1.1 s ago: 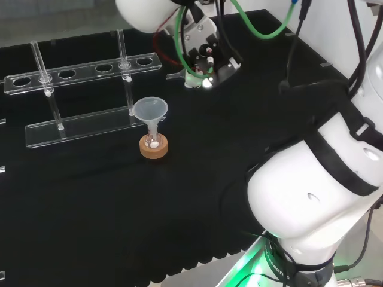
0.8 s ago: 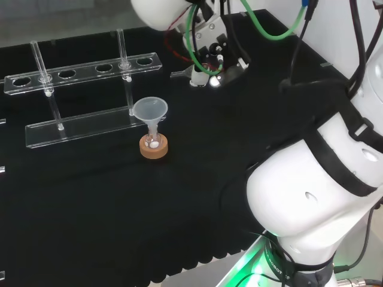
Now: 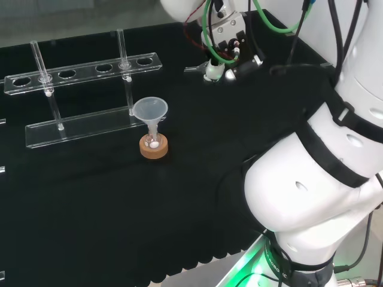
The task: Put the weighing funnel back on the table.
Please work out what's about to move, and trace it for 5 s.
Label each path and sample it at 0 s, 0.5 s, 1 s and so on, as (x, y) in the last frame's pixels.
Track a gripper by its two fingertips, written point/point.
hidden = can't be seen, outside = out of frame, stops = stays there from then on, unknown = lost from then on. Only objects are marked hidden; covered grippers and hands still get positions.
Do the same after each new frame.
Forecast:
clear glass weighing funnel: (203, 69) (212, 67) (217, 67) (208, 70) (205, 77) (203, 85) (202, 92) (200, 96) (198, 99) (196, 98) (199, 100)
robot gripper: (209, 81)/(212, 65) (218, 78)/(221, 62) (223, 77)/(226, 62) (213, 80)/(216, 66) (210, 86)/(213, 72) (208, 92)/(212, 80) (207, 99)/(210, 87) (206, 103)/(209, 91) (203, 105)/(206, 93) (201, 105)/(204, 94) (203, 106)/(208, 96)

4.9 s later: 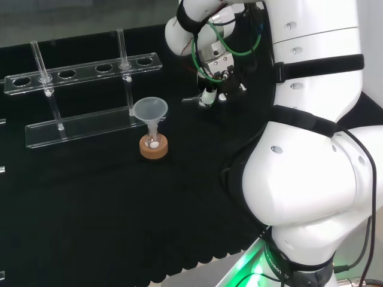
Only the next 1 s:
robot gripper: (203, 106)/(206, 95) (200, 105)/(216, 98) (198, 102)/(222, 97)

